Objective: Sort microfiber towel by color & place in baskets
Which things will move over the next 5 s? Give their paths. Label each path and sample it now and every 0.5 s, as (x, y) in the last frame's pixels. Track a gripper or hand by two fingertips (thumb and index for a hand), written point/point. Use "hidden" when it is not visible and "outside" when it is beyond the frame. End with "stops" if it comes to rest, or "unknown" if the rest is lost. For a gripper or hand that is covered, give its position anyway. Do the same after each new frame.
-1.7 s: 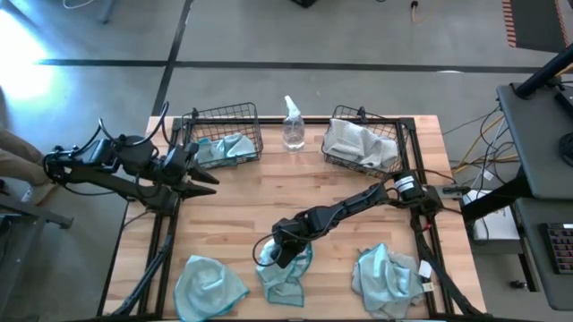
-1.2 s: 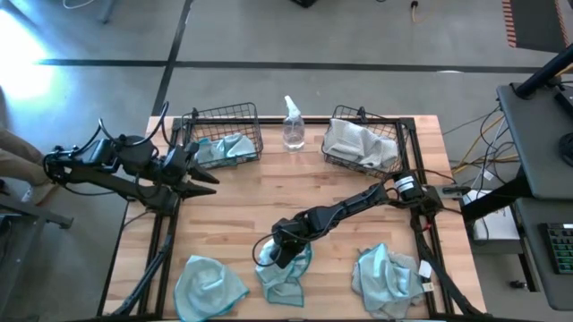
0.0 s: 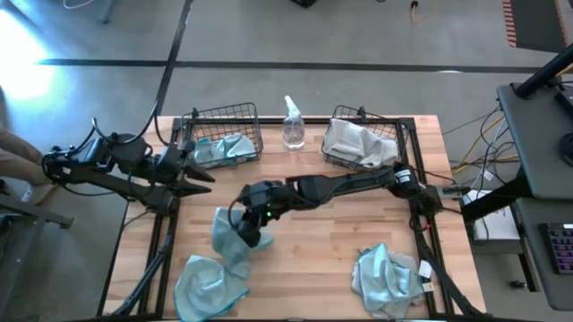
light blue microfiber towel: (236, 241) (226, 189) (228, 154) (237, 129) (239, 121) (235, 133) (233, 141) stops
robot's left gripper: (214, 182)/(211, 190) (202, 178)/(199, 186) (194, 176)/(190, 184) (191, 176)/(188, 184) (194, 163)/(192, 171) (193, 162)/(192, 170) (193, 162)/(192, 170) (193, 166)/(191, 174) (194, 173)/(191, 181) (200, 180)/(197, 188) (208, 180)/(205, 188)
robot's right gripper: (234, 227)/(234, 227) (223, 185)/(223, 185) (215, 117)/(215, 117) (227, 84)/(227, 84) (227, 100)/(227, 100) (226, 113)/(226, 112) (226, 129)/(229, 127) (269, 178)/(272, 174) (310, 218)/(313, 213) (334, 262)/(338, 257) (382, 260)/(385, 254)

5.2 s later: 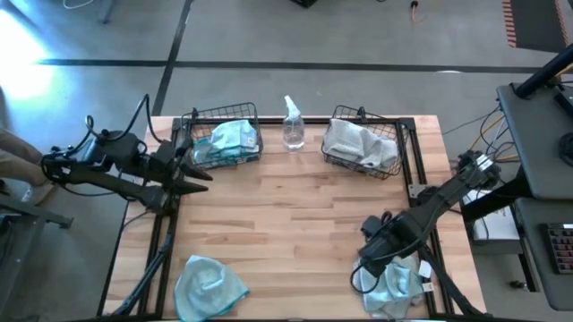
light blue microfiber towel: (387, 278) (387, 278) (386, 278) (386, 278) (382, 273) (329, 242) (292, 189) (255, 154) (238, 134) (235, 125) (239, 124)
robot's left gripper: (213, 181)/(209, 189) (221, 183)/(218, 191) (222, 183)/(219, 191) (223, 183)/(220, 191) (224, 183)/(221, 191) (220, 183)/(217, 191) (203, 178)/(200, 187) (196, 173)/(193, 182) (198, 161)/(196, 170) (192, 154)/(191, 163) (181, 150)/(180, 159)
robot's right gripper: (382, 254)/(387, 250) (383, 262)/(388, 257) (385, 264)/(391, 258) (380, 271)/(383, 267) (378, 269)/(378, 269) (331, 241)/(331, 240) (293, 173)/(293, 173) (256, 136)/(256, 135) (233, 122)/(233, 122) (233, 105)/(233, 105) (233, 104)/(233, 104)

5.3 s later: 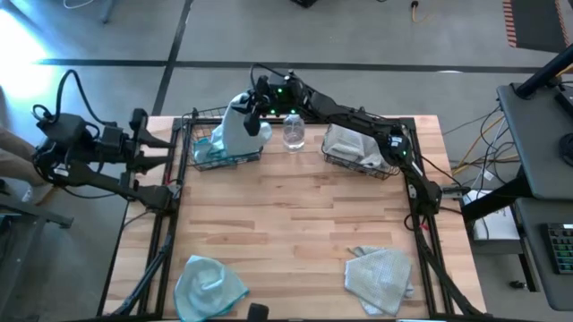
robot's left gripper: (177, 148)/(176, 158) (176, 148)/(175, 158) (176, 148)/(175, 158) (180, 152)/(178, 162) (184, 174)/(179, 183) (183, 176)/(178, 185) (182, 170)/(177, 180) (204, 163)/(200, 172) (212, 164)/(209, 174) stops
robot's right gripper: (232, 106)/(233, 104) (246, 115)/(249, 110) (248, 142)/(250, 138) (299, 190)/(300, 186) (304, 230)/(307, 226) (315, 254)/(318, 249) (345, 248)/(348, 244) (371, 240)/(373, 236) (373, 247)/(374, 243) (386, 261)/(388, 257) (383, 267)/(386, 261)

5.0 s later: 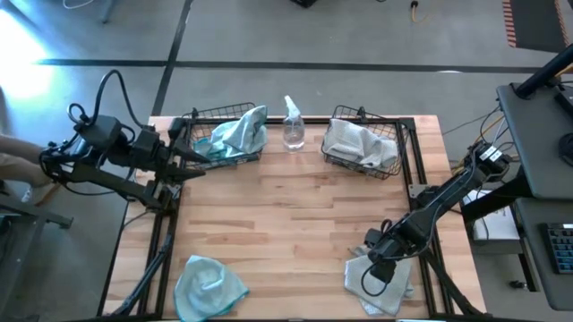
gray microfiber towel: (379, 280) (379, 280) (379, 280) (379, 280) (369, 273) (348, 248) (342, 206) (354, 161) (370, 134) (379, 120) (379, 119)
human hand: outside outside (37, 114)/(39, 120) (48, 148)/(44, 158) (42, 192)/(37, 201) (40, 230)/(34, 241) outside outside outside outside outside
robot's left gripper: (210, 163)/(207, 173) (211, 164)/(207, 173) (211, 164)/(207, 173) (211, 164)/(207, 174) (211, 164)/(207, 174) (208, 168)/(205, 178) (197, 165)/(193, 174) (189, 166)/(185, 175) (177, 165)/(173, 174) (178, 156)/(175, 166) (179, 144)/(178, 154)
robot's right gripper: (383, 267)/(386, 261) (383, 268)/(387, 259) (382, 267)/(385, 260) (382, 265)/(382, 264) (379, 263)/(379, 262) (360, 245)/(360, 244) (348, 209)/(348, 209) (366, 164)/(367, 163) (374, 139)/(375, 139) (380, 124)/(382, 124) (382, 122)/(383, 122)

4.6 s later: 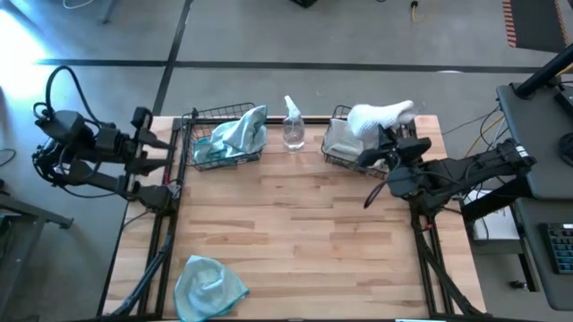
gray microfiber towel: (379, 121) (379, 118) (376, 115) (370, 135) (369, 142) stops
robot's left gripper: (179, 151)/(177, 162) (179, 143)/(178, 154) (177, 142)/(176, 153) (171, 141)/(170, 151) (170, 140)/(169, 151) (171, 144)/(170, 154) (169, 163)/(164, 172) (169, 185)/(162, 192) (191, 209)/(186, 215) (203, 232)/(201, 236) (203, 238)/(203, 242)
robot's right gripper: (380, 125)/(382, 124) (382, 121)/(384, 120) (382, 113)/(383, 113) (382, 110)/(388, 109) (355, 130)/(360, 127) (311, 152)/(313, 151) (276, 192)/(277, 190) (274, 206)/(276, 203) (283, 197)/(285, 194) (298, 197)/(300, 194) (299, 193)/(301, 190)

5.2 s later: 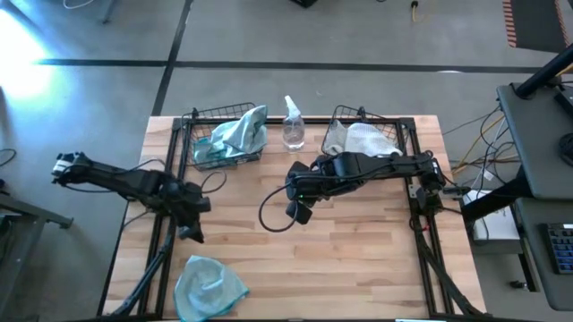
light blue microfiber towel: (208, 289) (208, 289) (208, 289) (208, 289) (208, 289) (208, 289) (209, 289) (217, 287) (245, 261) (260, 226) (263, 188)
robot's left gripper: (202, 240)/(202, 243) (199, 247)/(200, 251) (198, 266)/(197, 273) (207, 285)/(205, 293) (218, 289)/(217, 297) (218, 284)/(218, 291) (219, 286)/(219, 288) (223, 282)/(223, 282) (236, 250)/(236, 250) (262, 221)/(262, 221) (259, 174)/(259, 174)
robot's right gripper: (300, 193)/(302, 190) (300, 193)/(302, 190) (300, 193)/(301, 190) (305, 193)/(306, 189) (310, 193)/(311, 189) (312, 193)/(313, 189) stops

